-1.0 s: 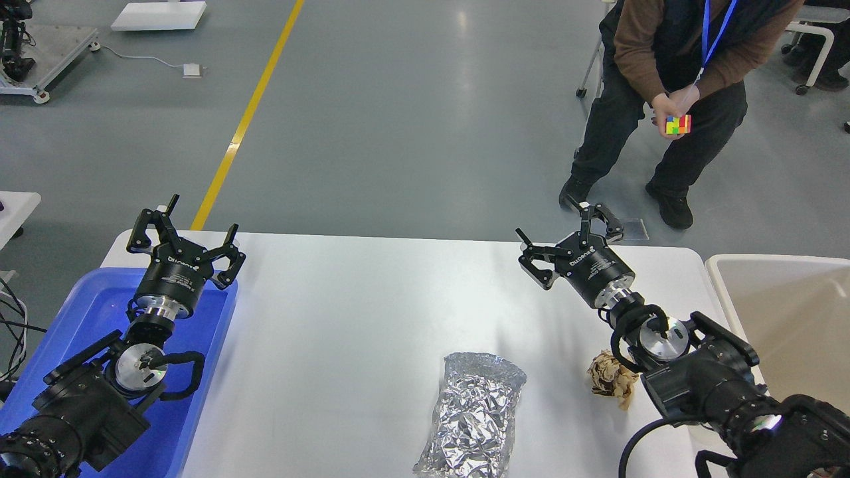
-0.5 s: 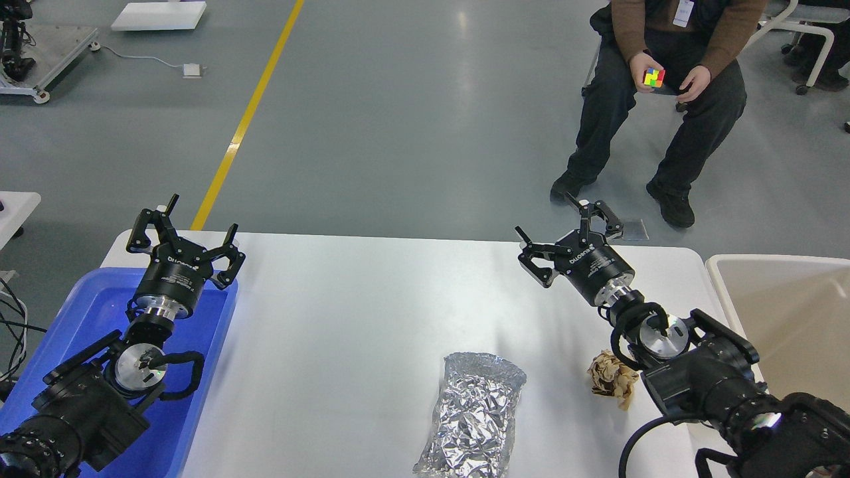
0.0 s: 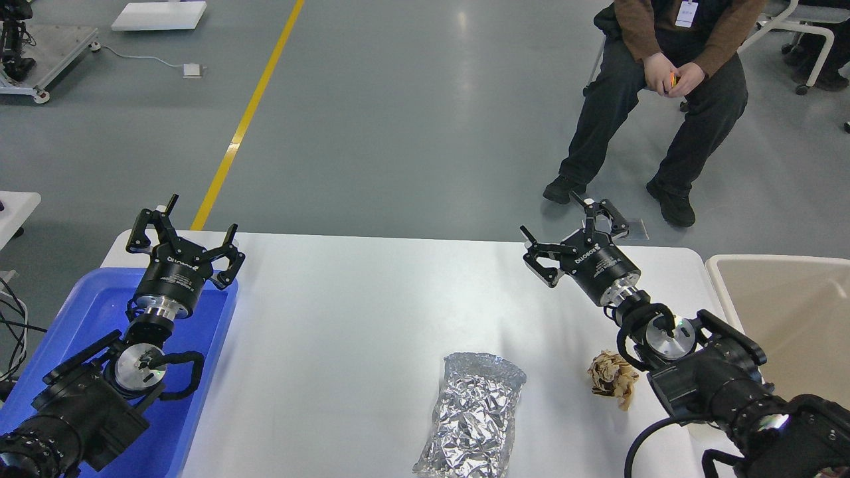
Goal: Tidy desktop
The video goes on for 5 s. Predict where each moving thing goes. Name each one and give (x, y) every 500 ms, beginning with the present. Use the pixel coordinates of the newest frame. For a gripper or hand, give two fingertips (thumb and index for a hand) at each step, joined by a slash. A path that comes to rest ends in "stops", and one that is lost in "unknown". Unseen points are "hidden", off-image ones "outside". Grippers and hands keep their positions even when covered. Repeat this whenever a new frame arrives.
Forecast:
multicolored puzzle cube: (672, 81) (692, 47) (719, 1) hidden (717, 0) (716, 1) (720, 2) (721, 4) (724, 1) (722, 1) (720, 8)
hand on the left: (673, 73)/(668, 88) (688, 38)/(686, 59) (709, 0)/(713, 8) outside (707, 0)/(712, 5) outside (707, 0)/(712, 5) (709, 1)/(713, 8) (713, 0)/(718, 8) (712, 3)/(712, 11) (713, 3)/(711, 13)
hand on the right: (677, 73)/(671, 93) (702, 39)/(696, 63) (724, 3)/(712, 12) outside (726, 0)/(722, 7) outside (733, 0)/(728, 8) (731, 2)/(723, 13) (733, 1)/(726, 11) (731, 4)/(719, 15) (732, 4)/(718, 23)
robot's right gripper: (575, 196)/(530, 225) (642, 178)/(595, 214) (717, 157)/(674, 209) (811, 170)/(787, 230) outside outside (794, 343)/(838, 367) (760, 371)/(808, 378) (732, 374)/(776, 380) (739, 380)/(785, 386) (741, 390)/(782, 395)

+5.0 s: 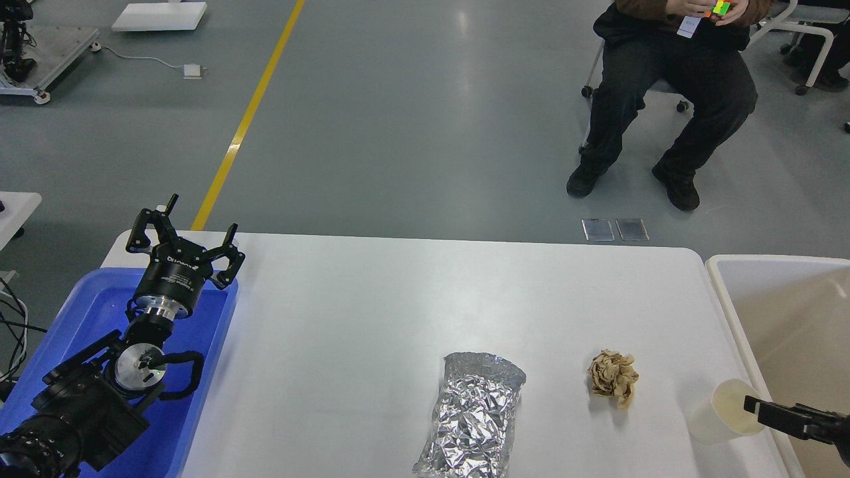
white paper cup: (728, 412) (729, 413) (746, 413) (776, 396) (812, 359) (845, 320) hidden (842, 331) hidden hidden hidden
robot's right gripper: (740, 390)/(782, 395) (742, 393)/(767, 396) (759, 402)/(759, 402) (785, 387)/(785, 387) (828, 338)/(828, 338) outside outside outside outside outside outside

